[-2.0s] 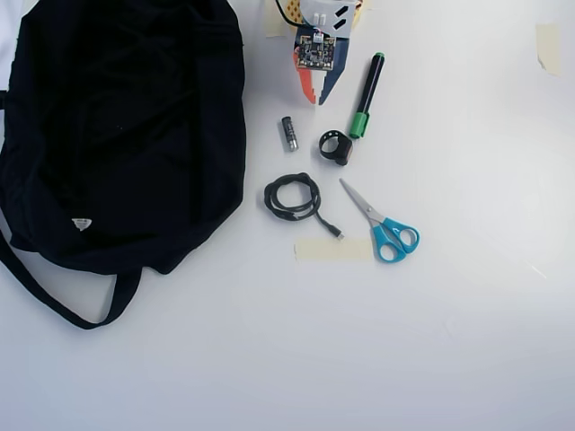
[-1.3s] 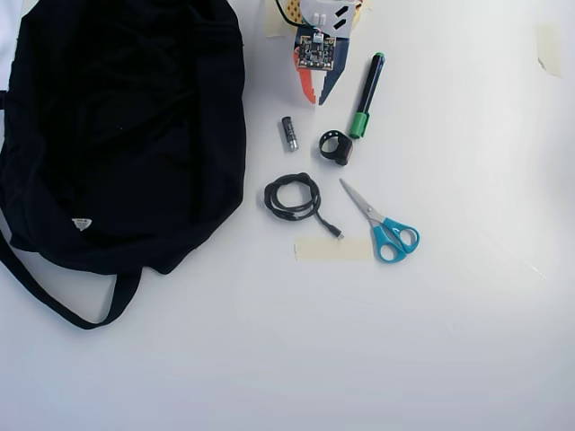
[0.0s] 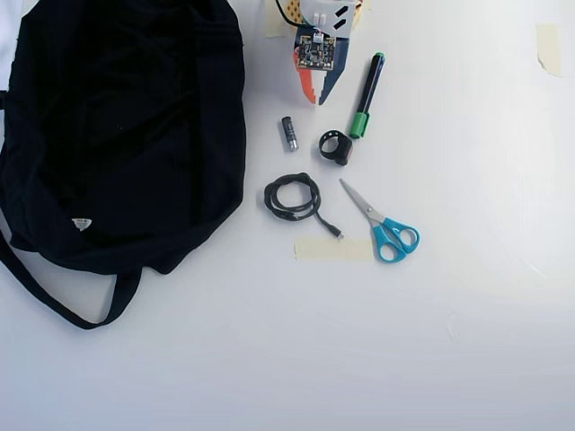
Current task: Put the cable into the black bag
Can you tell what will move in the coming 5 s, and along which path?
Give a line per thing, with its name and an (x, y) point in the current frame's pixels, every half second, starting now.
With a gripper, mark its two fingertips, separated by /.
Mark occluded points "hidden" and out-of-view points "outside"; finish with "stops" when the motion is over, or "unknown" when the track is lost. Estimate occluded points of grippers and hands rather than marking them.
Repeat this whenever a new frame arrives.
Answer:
gripper: (321, 105)/(321, 105) (337, 129)/(337, 129) (358, 164)/(358, 164) (374, 247)/(374, 247) (361, 267)/(361, 267) (357, 267)/(357, 267) (345, 226)/(345, 226) (340, 165)/(340, 165) (314, 158)/(314, 158) (294, 185)/(293, 185) (294, 202)/(292, 203)

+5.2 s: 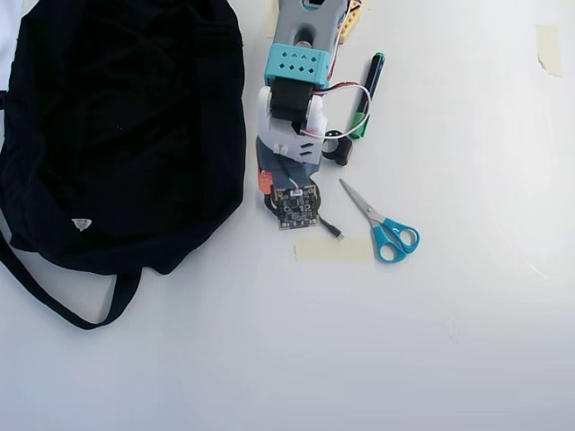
coiled black cable: (296, 200) (296, 200) (297, 200) (298, 199) (304, 199) (313, 198) (314, 199) (314, 201) (314, 203) (301, 198) (239, 164)
gripper: (295, 203)/(284, 210) (300, 206)/(281, 220) (300, 208)/(285, 222) (300, 207)/(286, 221) (300, 209)/(287, 221) (298, 209)/(296, 212) (298, 209)/(297, 209) (293, 217)/(292, 217) (293, 212)/(292, 212) (296, 204)/(295, 204) (245, 179)/(244, 179)

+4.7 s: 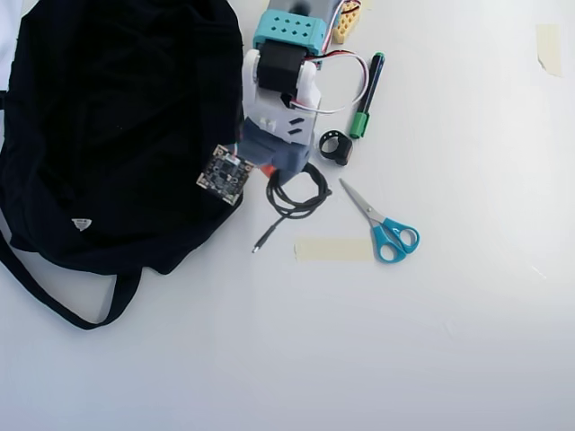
coiled black cable: (296, 196) (201, 143) (106, 91) (121, 85) (132, 80) stops
gripper: (284, 196)/(283, 196) (221, 168)/(220, 168) (114, 96)/(113, 95) (117, 106)/(93, 87) (279, 201)/(277, 201) (330, 149)/(330, 149) (336, 127)/(336, 127) (332, 109)/(332, 109) stops

